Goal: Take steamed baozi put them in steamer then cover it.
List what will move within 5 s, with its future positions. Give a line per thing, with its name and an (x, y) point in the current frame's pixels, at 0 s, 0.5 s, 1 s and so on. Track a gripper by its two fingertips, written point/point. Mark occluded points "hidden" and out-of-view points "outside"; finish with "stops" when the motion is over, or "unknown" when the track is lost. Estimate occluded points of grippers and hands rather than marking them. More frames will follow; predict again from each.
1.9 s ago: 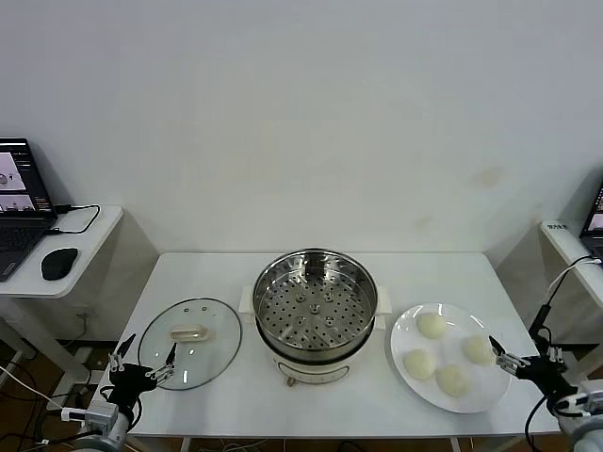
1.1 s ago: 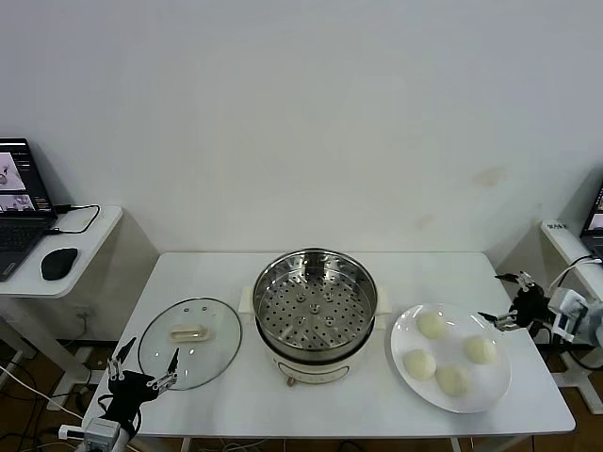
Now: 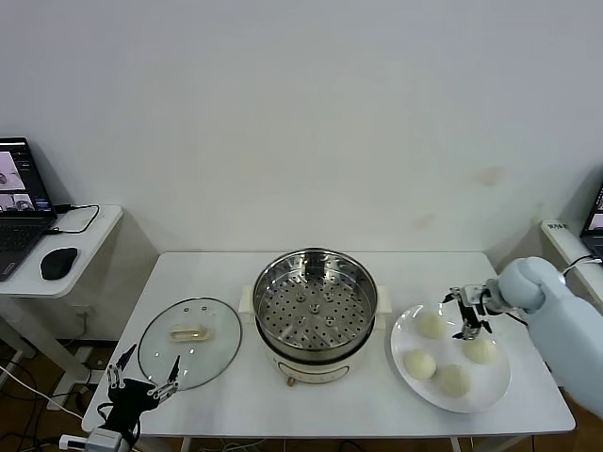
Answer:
white steamed baozi: (432, 325) (432, 325) (431, 325) (432, 318) (419, 288) (367, 240) (326, 242) (312, 253) (307, 267) (307, 275) (307, 277)
robot's right gripper: (434, 295)/(443, 328) (424, 297)/(433, 329) (423, 301)/(431, 330) (426, 299)/(432, 323) (402, 254)/(408, 278) (335, 210)/(349, 233) (301, 229)/(326, 243) (293, 246)/(321, 253) (290, 262)/(316, 268) (291, 268)/(317, 274) (290, 259)/(322, 268)

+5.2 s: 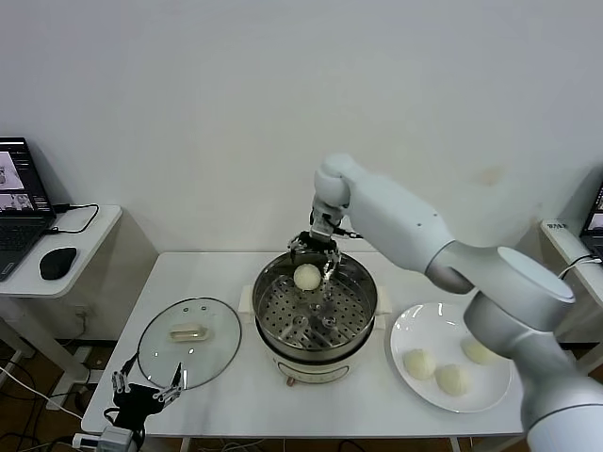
white steamed baozi: (419, 363) (419, 363) (419, 363) (419, 363) (419, 363) (419, 363) (419, 363) (419, 363) (419, 363) (425, 345) (398, 296)
robot's left gripper: (131, 342)/(173, 352) (134, 339)/(175, 350) (138, 339)/(180, 350) (141, 340)/(183, 353) (139, 343)/(181, 354) (140, 343)/(181, 354) (140, 345)/(181, 356) (141, 344)/(181, 355) (141, 344)/(181, 355) (143, 339)/(184, 351) (143, 328)/(185, 340)
robot's right gripper: (289, 248)/(321, 262) (328, 218)/(351, 248) (396, 240)/(407, 276) (412, 290)/(422, 326) (409, 319)/(421, 355) (412, 335)/(425, 370) (408, 340)/(421, 374) (411, 341)/(424, 376) (414, 345)/(424, 372) (420, 320)/(428, 346) (402, 262)/(409, 289)

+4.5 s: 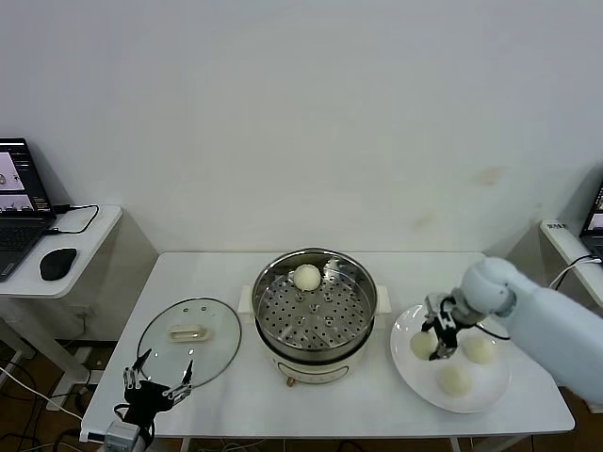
white steamed baozi: (425, 345) (398, 296) (362, 273) (311, 288) (284, 301) (280, 305) stops
robot's left gripper: (143, 339)/(184, 351) (143, 328)/(185, 340) (138, 323)/(181, 334) (134, 322)/(177, 331) (138, 321)/(182, 330) (140, 322)/(183, 331) (141, 325)/(185, 334) (142, 332)/(185, 341) (145, 342)/(188, 353) (148, 349)/(189, 359) (148, 351)/(189, 361)
robot's right gripper: (420, 320)/(428, 346) (402, 262)/(409, 289) (341, 250)/(349, 275) (295, 274)/(302, 297) (278, 285)/(284, 308) (274, 279)/(281, 309) (291, 257)/(300, 290) (363, 249)/(376, 286) (428, 298)/(445, 336) (451, 330)/(469, 367) (449, 348)/(466, 385)

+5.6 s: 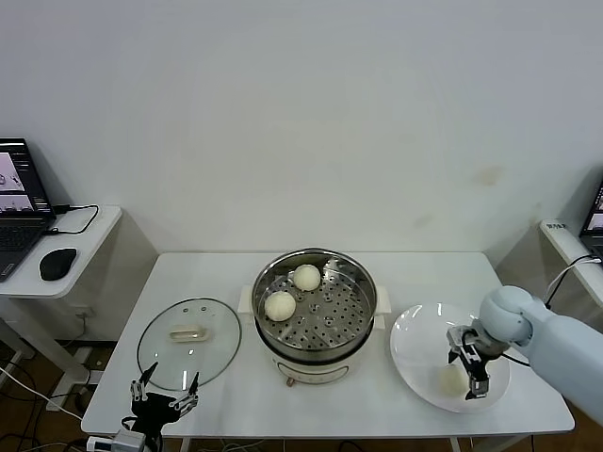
white steamed baozi: (453, 379) (452, 365) (451, 350) (449, 335) (397, 308) (344, 282) (309, 279) (304, 309) (304, 327) (304, 333) (304, 333)
robot's left gripper: (150, 352)/(190, 362) (150, 353)/(190, 363) (151, 352)/(191, 362) (154, 347)/(195, 356) (144, 340)/(186, 347) (138, 337)/(180, 344) (134, 338)/(178, 344) (134, 339)/(177, 345) (135, 340)/(178, 345) (136, 340)/(178, 346) (140, 340)/(182, 346)
robot's right gripper: (447, 358)/(464, 395) (445, 357)/(460, 394) (447, 356)/(458, 385) (438, 309)/(447, 337) (376, 241)/(385, 268) (308, 239)/(329, 262) (291, 273)/(320, 285) (286, 307)/(317, 310) (288, 326)/(318, 326) (284, 328)/(323, 328) (298, 282)/(336, 297)

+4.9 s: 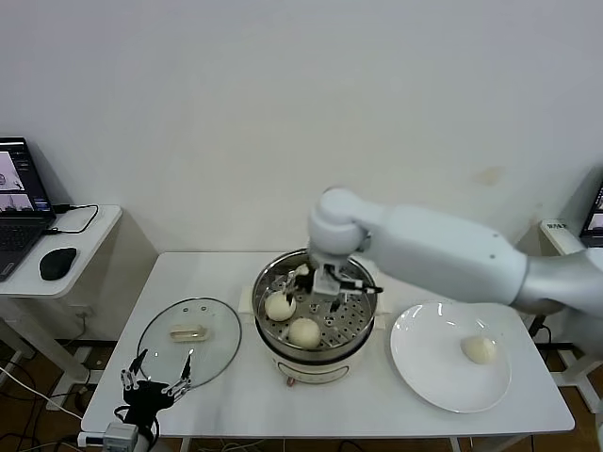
white steamed baozi: (479, 348) (479, 348) (479, 348) (479, 348) (479, 348) (479, 348) (479, 348) (479, 347) (481, 337) (432, 309) (383, 281)
robot's left gripper: (139, 339)/(181, 345) (145, 340)/(188, 348) (150, 343)/(192, 352) (147, 347)/(188, 356) (148, 352)/(189, 362) (150, 353)/(191, 362) (151, 352)/(192, 361) (152, 351)/(192, 360) (153, 350)/(194, 359) (150, 341)/(190, 350) (145, 334)/(187, 343)
robot's right gripper: (290, 297)/(329, 305) (356, 246)/(380, 280) (433, 262)/(448, 297) (462, 300)/(477, 335) (468, 319)/(481, 353) (468, 321)/(480, 354) (468, 323)/(480, 356) (470, 329)/(479, 355) (472, 318)/(480, 342) (433, 273)/(440, 297) (370, 237)/(377, 261)

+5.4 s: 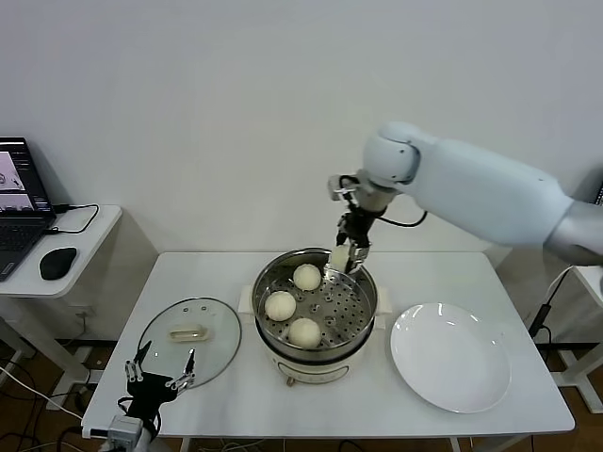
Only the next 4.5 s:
white steamed baozi: (343, 259) (336, 286) (342, 299) stops
robot's left gripper: (143, 330)/(185, 339) (146, 330)/(188, 339) (149, 330)/(190, 340) (149, 330)/(190, 340) (140, 331)/(183, 337) (134, 328)/(178, 334) (135, 316)/(179, 324) (129, 308)/(170, 321) (164, 312)/(179, 335) (177, 309)/(183, 332)
robot's right gripper: (335, 243)/(343, 266) (326, 271)/(334, 293) (333, 285)/(342, 306) (336, 277)/(347, 306) (331, 249)/(337, 282) (346, 205)/(335, 240) (407, 196)/(376, 219) (466, 263)/(429, 266) (483, 298)/(444, 297) (489, 310)/(449, 307)

